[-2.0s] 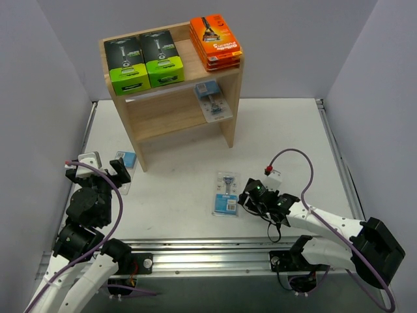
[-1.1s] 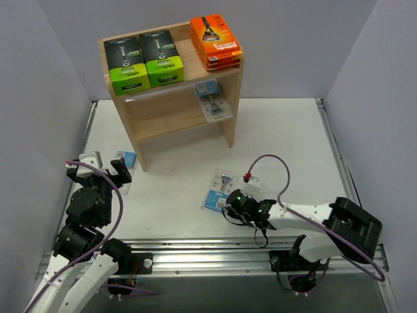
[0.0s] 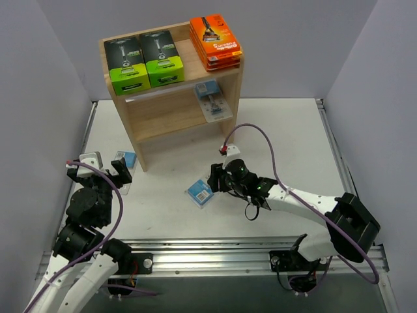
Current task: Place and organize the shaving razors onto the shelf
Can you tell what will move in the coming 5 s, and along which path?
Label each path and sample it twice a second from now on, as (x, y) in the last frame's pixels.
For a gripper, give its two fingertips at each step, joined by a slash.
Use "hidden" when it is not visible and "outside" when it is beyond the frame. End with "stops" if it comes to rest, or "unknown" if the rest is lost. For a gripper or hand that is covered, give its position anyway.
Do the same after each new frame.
blue razor blister pack: (208, 186) (208, 186) (208, 186) (208, 186) (205, 186) (200, 187) (205, 187) (204, 187) (202, 187) stops
right gripper: (211, 189)/(210, 181) (208, 186)/(201, 175) (218, 189)/(206, 179) (217, 187)/(204, 180) (214, 190)/(201, 184) (209, 190)/(197, 183) (204, 191)/(210, 187) (200, 193)/(211, 189) (198, 199)/(212, 195) (200, 205)/(213, 201) (200, 208)/(210, 205)

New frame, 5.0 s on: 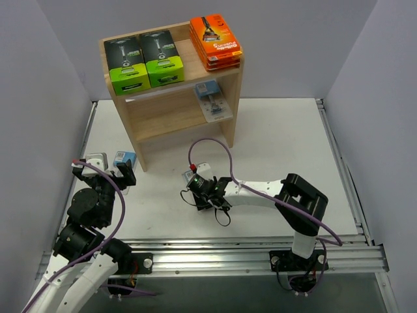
blue razor blister pack: (199, 188) (194, 180) (192, 165) (187, 138) (190, 120) (185, 112) (186, 108) (186, 107) (187, 107) stops
right gripper: (200, 208)/(210, 205) (195, 199)/(201, 197) (194, 185)/(199, 183) (190, 158)/(195, 157) (190, 136)/(196, 134) (185, 129)/(190, 127) (185, 125)/(190, 123) (185, 124)/(191, 122) (185, 122)/(194, 119) (181, 117)/(203, 111) (179, 113)/(209, 104)

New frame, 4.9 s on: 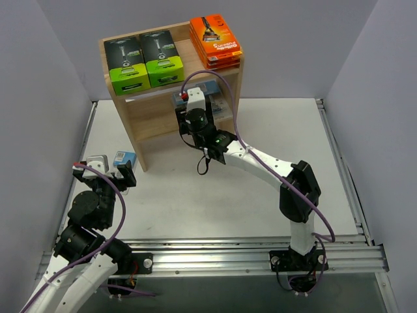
right gripper: (179, 113)/(208, 104) (185, 112)/(215, 105) (200, 122)/(221, 118) (200, 130)/(212, 127) (193, 134)/(200, 132) (189, 131)/(195, 129) (188, 129)/(194, 127) stops

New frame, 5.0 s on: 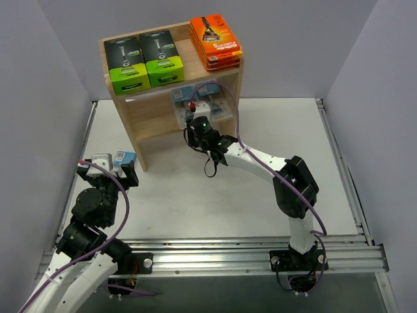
blue razor blister pack: (123, 173) (123, 173) (123, 173) (123, 173) (123, 173) (123, 173) (123, 173) (123, 173) (123, 172) (120, 167) (119, 165)
left gripper: (124, 164)/(135, 185) (128, 162)/(136, 183) (114, 153)/(124, 175) (109, 150)/(118, 172) (115, 147)/(121, 171) (123, 149)/(126, 173) (126, 151)/(128, 174) (126, 154)/(128, 175) (123, 162)/(125, 172) (119, 163)/(121, 169) (118, 164)/(119, 170)
right gripper: (188, 127)/(194, 125) (200, 142)/(203, 132) (217, 159)/(220, 145) (234, 163)/(237, 151) (249, 163)/(247, 153) (253, 162)/(250, 154) (253, 162)/(250, 154) (253, 162)/(250, 155) (255, 163)/(251, 155) stops

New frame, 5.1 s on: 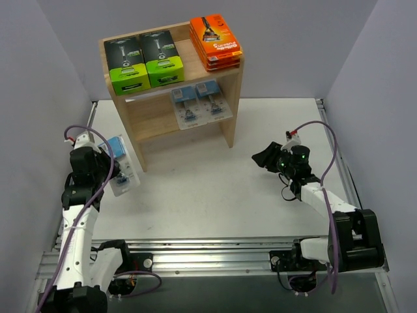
blue razor blister pack: (119, 166) (148, 175) (165, 184) (188, 184) (206, 178) (213, 179) stops
left gripper: (118, 165)/(119, 171) (148, 175)/(145, 180) (165, 183)/(162, 188) (188, 182)/(186, 187) (206, 164)/(208, 178) (208, 156)/(216, 177) (189, 158)/(198, 179) (150, 151)/(156, 177) (127, 147)/(137, 172) (128, 150)/(138, 175) (128, 151)/(138, 177)
right gripper: (257, 164)/(253, 156) (261, 161)/(256, 153) (264, 160)/(260, 153) (265, 165)/(261, 157) (265, 166)/(261, 158) (256, 174)/(252, 166) (235, 187)/(231, 178) (207, 195)/(208, 185) (203, 193)/(210, 186) (201, 194)/(212, 189) (201, 194)/(212, 191)

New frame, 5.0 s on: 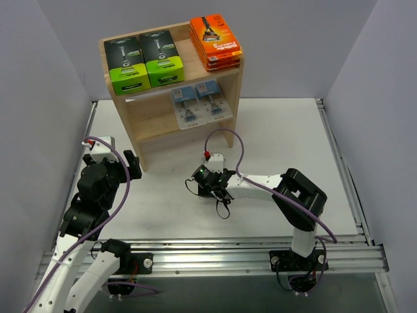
blue razor blister pack: (213, 179) (211, 179) (208, 181) (201, 187) (189, 194) (178, 189) (170, 160) (165, 143) (161, 129) (159, 121) (157, 117)
left gripper: (128, 151)/(138, 177) (129, 152)/(138, 177) (129, 153)/(139, 178) (129, 154)/(139, 179) (126, 155)/(137, 179) (120, 155)/(132, 178) stops
right gripper: (201, 194)/(212, 190) (201, 196)/(210, 193) (201, 199)/(208, 196) (200, 206)/(206, 203) (193, 211)/(198, 208) (183, 205)/(188, 201) (174, 182)/(180, 178) (168, 164)/(174, 161) (162, 150)/(168, 148) (158, 141)/(164, 138) (156, 137)/(161, 134)

